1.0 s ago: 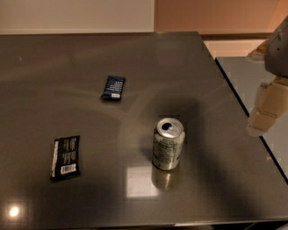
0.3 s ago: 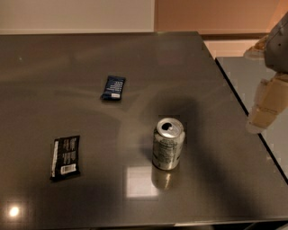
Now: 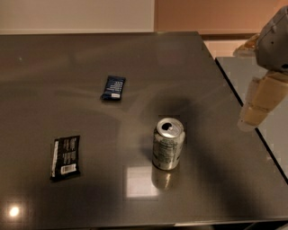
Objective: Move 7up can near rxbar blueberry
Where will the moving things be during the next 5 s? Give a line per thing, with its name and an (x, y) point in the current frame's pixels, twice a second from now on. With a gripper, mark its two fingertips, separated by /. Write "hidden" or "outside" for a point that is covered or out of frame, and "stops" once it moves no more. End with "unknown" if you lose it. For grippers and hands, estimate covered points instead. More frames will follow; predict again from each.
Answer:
silver 7up can: (168, 144) (168, 144) (168, 144) (168, 144) (167, 143) (166, 141) (165, 121) (163, 93) (158, 63) (151, 57) (147, 57)
robot gripper: (244, 127)/(235, 53) (223, 133)/(211, 61) (201, 145)/(187, 78) (190, 150)/(179, 94) (180, 155)/(171, 110) (171, 156)/(164, 118) (167, 135)/(165, 98) (163, 105)/(164, 72) (156, 73)/(160, 45) (149, 65)/(155, 42) (144, 65)/(151, 43)

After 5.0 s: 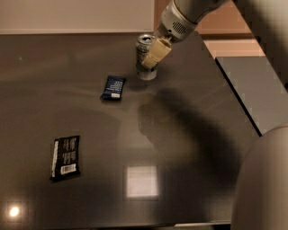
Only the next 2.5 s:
silver 7up can: (147, 57) (144, 63) (141, 70) (139, 73) stops
robot gripper: (144, 65)/(151, 43) (141, 71)/(147, 49) (137, 78)/(144, 57) (135, 80)/(142, 59) stops

